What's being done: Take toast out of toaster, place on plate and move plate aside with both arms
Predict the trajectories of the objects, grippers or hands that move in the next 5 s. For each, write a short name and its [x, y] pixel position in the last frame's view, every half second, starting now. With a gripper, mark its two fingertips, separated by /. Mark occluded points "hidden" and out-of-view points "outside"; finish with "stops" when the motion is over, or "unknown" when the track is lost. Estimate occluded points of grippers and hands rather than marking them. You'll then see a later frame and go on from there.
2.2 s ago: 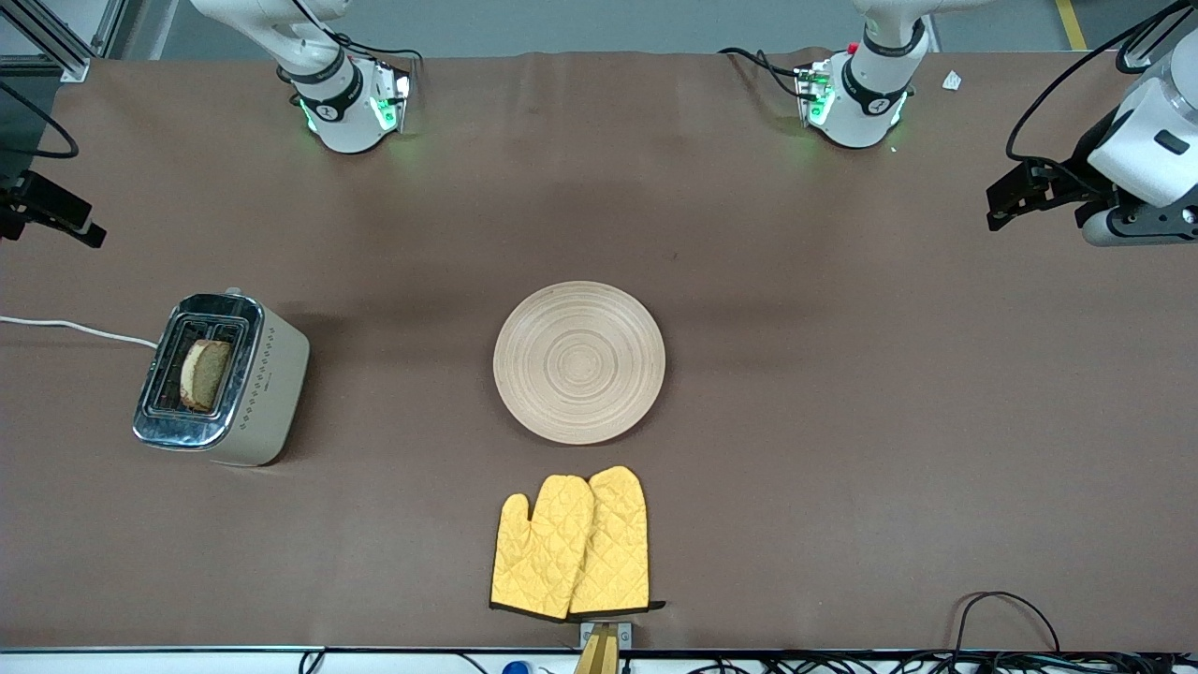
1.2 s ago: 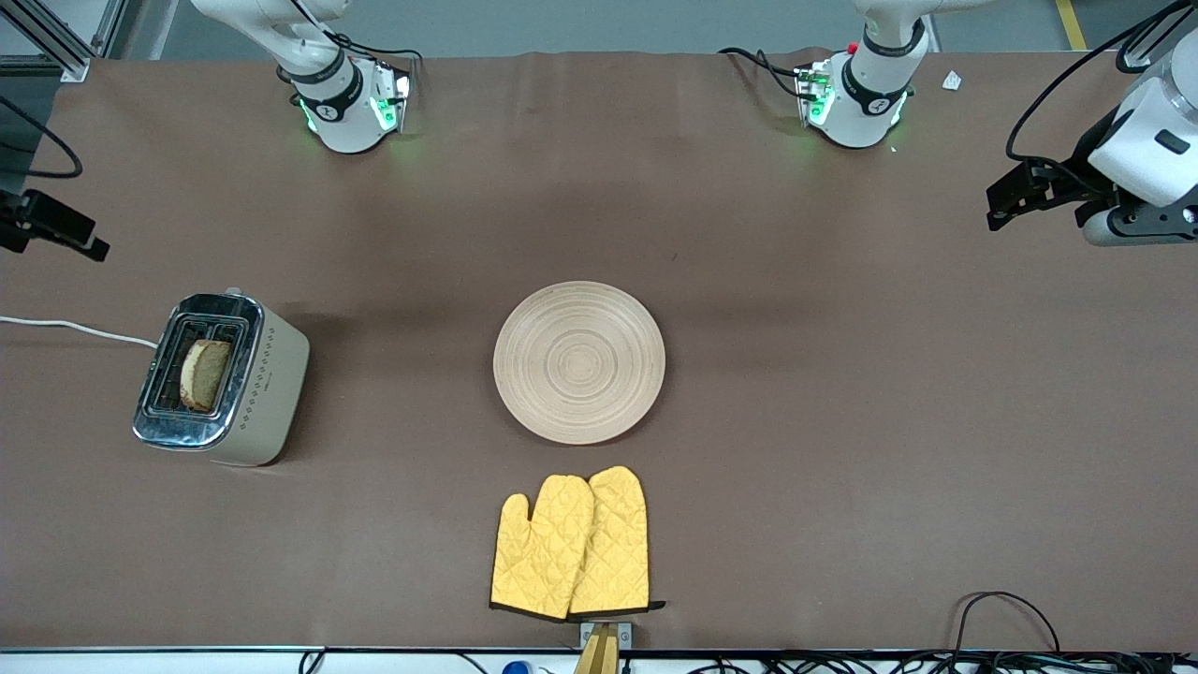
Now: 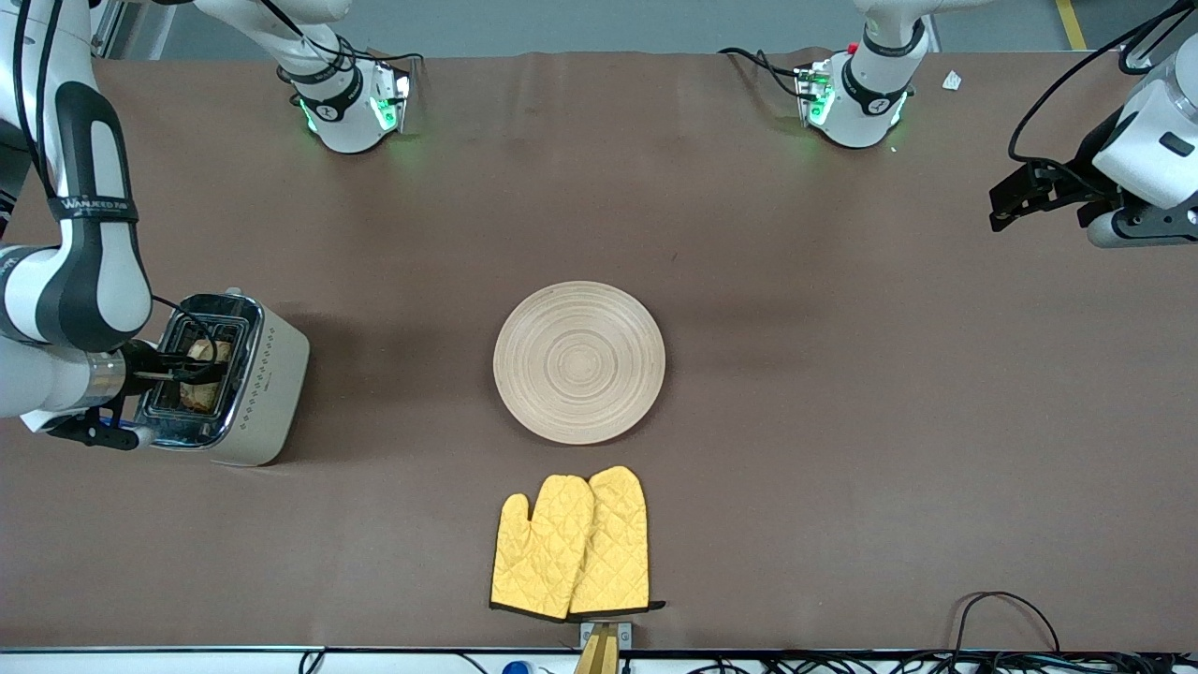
slice of toast: [210, 374] [214, 375] [222, 376] [363, 356] [494, 355] [535, 361] [565, 368] [578, 371] stops
robot's left gripper: [996, 224]/[1077, 221] [996, 224]/[1076, 221] [998, 225]/[1078, 221] [1001, 225]/[1081, 221] [1004, 230]/[1083, 225] [1000, 236]/[1078, 231] [995, 238]/[1073, 233] [993, 238]/[1071, 233] [993, 238]/[1070, 233] [974, 241]/[1048, 239] [871, 307]/[927, 312]
robot's right gripper: [177, 358]/[221, 366] [194, 366]/[201, 367] [197, 357]/[202, 357] [339, 328]/[346, 327] [482, 335]/[488, 335] [582, 345]/[587, 347] [552, 356]/[560, 357] [466, 368]/[510, 369] [353, 363]/[409, 373] [239, 376]/[289, 392] [161, 375]/[214, 383]

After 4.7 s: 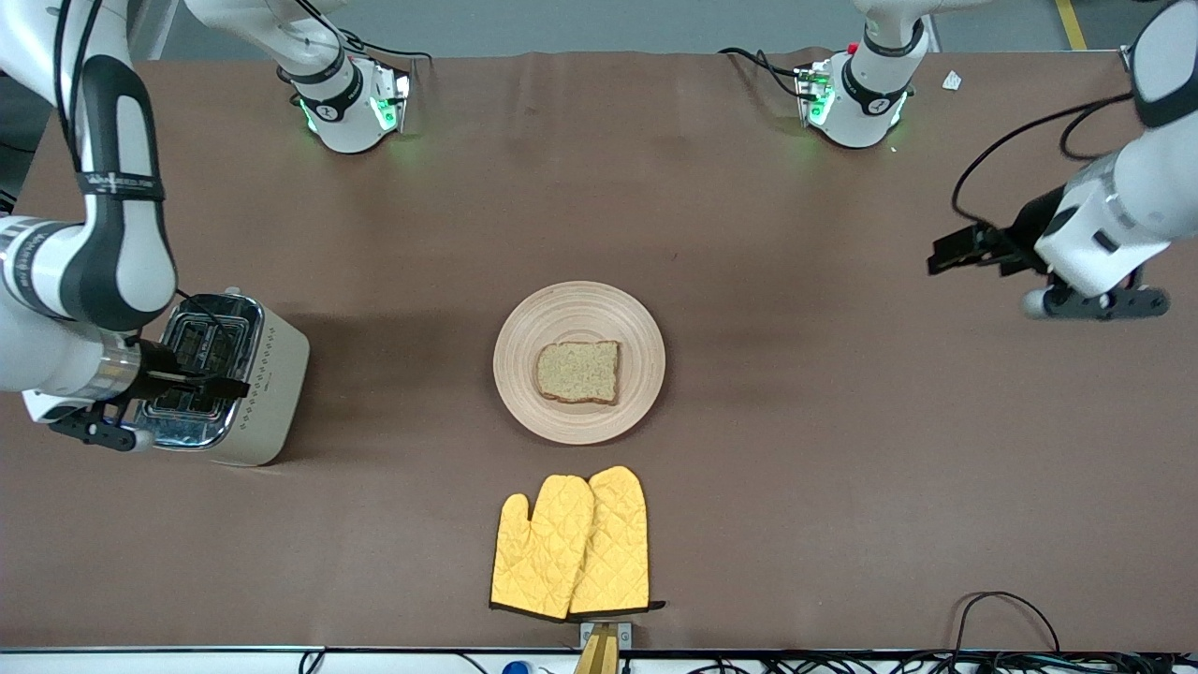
slice of toast: [578, 371] [578, 371] [578, 371] [578, 371] [578, 371] [578, 371] [578, 371] [578, 377] [593, 394] [647, 414] [763, 436]
round wooden plate: [578, 361] [578, 361] [578, 361] [578, 361] [578, 361] [578, 361] [578, 361] [578, 367] [593, 383] [647, 403] [762, 427]
robot's left gripper: [932, 267]/[998, 269] [803, 332]/[854, 338] [722, 341]/[758, 350] [692, 358]/[713, 363] [670, 364]/[684, 368] [654, 365]/[665, 369] [651, 363]/[657, 366] [650, 365]/[652, 366] [663, 379]/[665, 380] [723, 391]/[725, 392] [849, 410]/[850, 411]
robot's right gripper: [193, 376]/[243, 390] [109, 357]/[172, 361] [38, 266]/[113, 265] [3, 232]/[85, 231] [7, 240]/[91, 239] [8, 240]/[93, 239] [8, 241]/[93, 240] [12, 244]/[95, 243] stops

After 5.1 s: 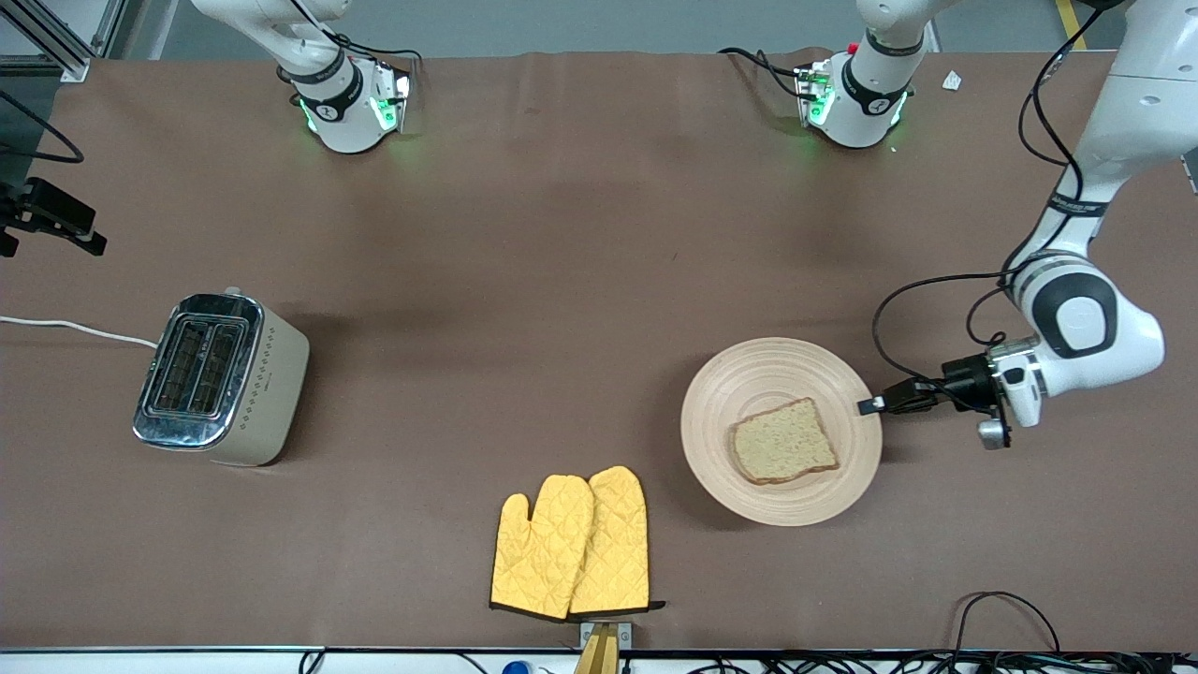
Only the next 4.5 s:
slice of toast: [782, 440] [848, 429] [853, 423] stops
round wooden plate: [781, 431] [844, 419] [851, 413] [858, 407] stops
robot's left gripper: [862, 411]/[863, 412] [923, 399]/[924, 400] [926, 387]/[926, 388] [939, 391]/[940, 392] [982, 412]/[999, 413] [1011, 403]/[1055, 399] [1020, 343]/[1087, 339] [1047, 268]/[1126, 259] [1018, 227]/[1097, 221] [1003, 220]/[1083, 217]

